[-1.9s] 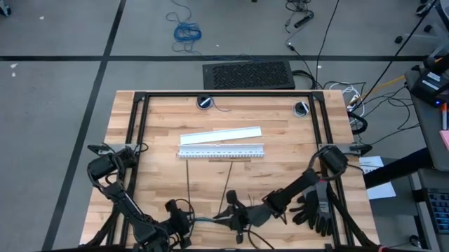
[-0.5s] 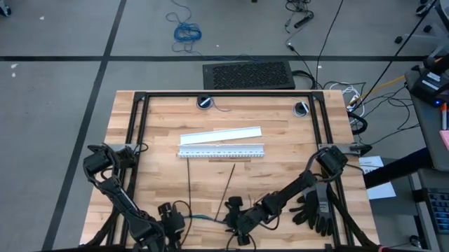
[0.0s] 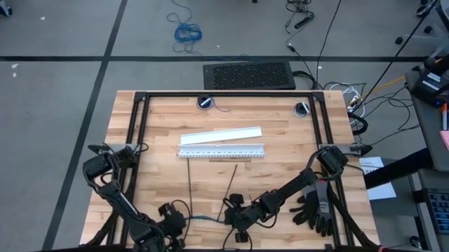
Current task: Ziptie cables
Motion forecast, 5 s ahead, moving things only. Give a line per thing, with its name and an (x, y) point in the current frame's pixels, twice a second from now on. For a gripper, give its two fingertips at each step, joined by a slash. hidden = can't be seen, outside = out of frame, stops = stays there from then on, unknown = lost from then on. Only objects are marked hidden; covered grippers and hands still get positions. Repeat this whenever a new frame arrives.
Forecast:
wire bundle with black zip ties: (207, 218) (207, 219) (208, 219) (210, 219) (214, 205) (216, 175) (218, 145) (219, 141) (219, 142) (220, 144) (220, 146)
robot's left gripper: (185, 219)/(186, 222) (180, 218)/(183, 226) (180, 219)/(181, 223) (180, 220)/(180, 220) (180, 207)/(180, 207) (193, 188)/(193, 188) (198, 148)/(198, 148) (185, 105)/(185, 105) (192, 133)/(192, 133) (193, 141)/(193, 141) (189, 140)/(189, 140)
robot's right gripper: (229, 224)/(229, 223) (229, 224)/(229, 224) (230, 226)/(230, 225) (230, 225)/(230, 225) (240, 213)/(240, 212) (243, 187)/(243, 187) (244, 152)/(244, 152) (247, 109)/(247, 109) (246, 135)/(246, 135) (241, 145)/(241, 145) (241, 146)/(241, 146)

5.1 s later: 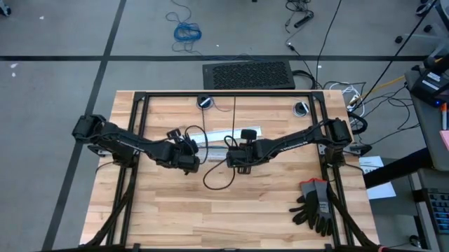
wire bundle with black zip ties: (220, 147) (220, 155) (221, 155) (221, 155) (221, 154) (223, 158) (225, 162) (227, 162) (229, 163) (232, 164) (233, 162)
white slotted cable duct: (221, 154) (221, 154) (222, 154) (222, 155) (223, 155) (224, 157) (226, 160) (227, 160) (230, 161) (234, 162) (234, 162)
robot's left gripper: (189, 143)/(189, 143) (194, 150)/(194, 150) (190, 146)/(190, 148) (191, 144)/(192, 147) (186, 142)/(187, 146) (187, 141)/(189, 145) (197, 153)/(198, 156) (195, 151)/(196, 154) (203, 154)/(203, 156) (208, 157)/(209, 162) (208, 156)/(210, 162)
robot's right gripper: (241, 149)/(241, 149) (241, 156)/(241, 156) (242, 159)/(243, 153) (243, 156)/(244, 150) (243, 148)/(245, 143) (247, 152)/(248, 146) (249, 153)/(251, 147) (247, 160)/(249, 153) (229, 199)/(228, 193) stops

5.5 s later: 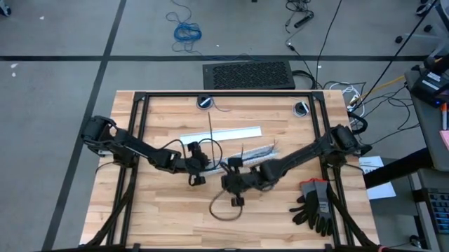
wire bundle with black zip ties: (234, 161) (235, 168) (235, 171) (236, 171) (237, 172) (238, 175) (238, 178) stops
white slotted cable duct: (235, 161) (237, 167) (237, 169) (238, 170) (239, 172) (239, 173) (239, 176) stops
robot's left gripper: (211, 161)/(211, 161) (210, 167)/(210, 167) (209, 171)/(209, 172) (209, 173)/(209, 173) (209, 173)/(209, 173) (210, 174)/(210, 174) (211, 176)/(211, 176) (211, 174)/(211, 174) (211, 174)/(211, 174) (210, 175)/(210, 175) (210, 177)/(210, 177)
robot's right gripper: (223, 185)/(223, 182) (212, 170)/(212, 170) (210, 168)/(210, 168) (211, 164)/(211, 164) (213, 171)/(213, 171) (215, 165)/(215, 165) (212, 168)/(212, 168) (220, 168)/(220, 168) (216, 172)/(216, 172) stops

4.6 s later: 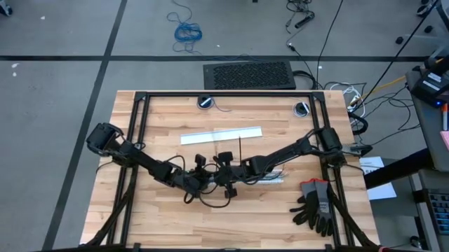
robot's right gripper: (215, 175)/(215, 175) (216, 174)/(216, 174) (216, 174)/(216, 174) (217, 173)/(217, 173) (214, 172)/(214, 172) (219, 172)/(219, 172) (220, 174)/(220, 174) (215, 174)/(215, 174) (214, 176)/(214, 176) (218, 178)/(218, 178) (221, 182)/(221, 182)

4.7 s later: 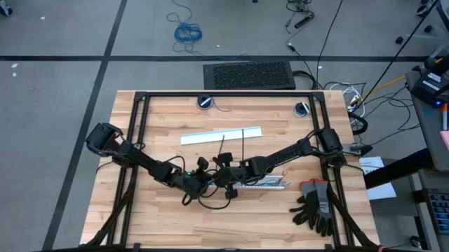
wire bundle with black zip ties: (241, 182) (238, 176) (238, 177) (238, 179) (238, 179) (239, 179) (239, 167) stops
white slotted cable duct: (240, 181) (239, 176) (239, 177) (239, 178) (238, 179) (238, 179) (238, 168) stops
robot's left gripper: (210, 179)/(210, 179) (212, 170)/(212, 171) (216, 173)/(216, 175) (213, 167)/(213, 176) (221, 161)/(223, 171) (241, 173)/(241, 183) (241, 161)/(243, 170) (237, 153)/(239, 161) (239, 154)/(240, 161) stops
robot's right gripper: (219, 179)/(219, 179) (227, 182)/(227, 182) (224, 179)/(224, 179) (221, 178)/(221, 178) (240, 161)/(240, 161) (248, 166)/(248, 166) (248, 170)/(248, 170) stops

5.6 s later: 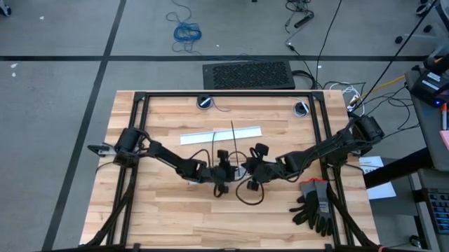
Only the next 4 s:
wire bundle with black zip ties: (233, 172) (232, 176) (231, 177) (230, 178) (229, 178) (227, 179) (227, 179) (230, 181) (233, 181)
white slotted cable duct: (232, 172) (232, 177) (231, 178) (230, 179) (229, 179) (227, 179) (226, 180) (230, 182) (234, 182)
robot's left gripper: (237, 167)/(237, 168) (232, 173)/(232, 173) (231, 175)/(231, 175) (230, 174)/(230, 174) (230, 174)/(230, 174) (227, 175)/(227, 175) (228, 178)/(228, 179) (230, 180)/(229, 180) (232, 181)/(232, 181)
robot's right gripper: (241, 165)/(241, 165) (233, 168)/(233, 168) (232, 169)/(232, 169) (238, 172)/(238, 172) (233, 176)/(233, 176) (230, 175)/(230, 175) (234, 174)/(234, 174) (235, 175)/(235, 175) (238, 174)/(238, 174)

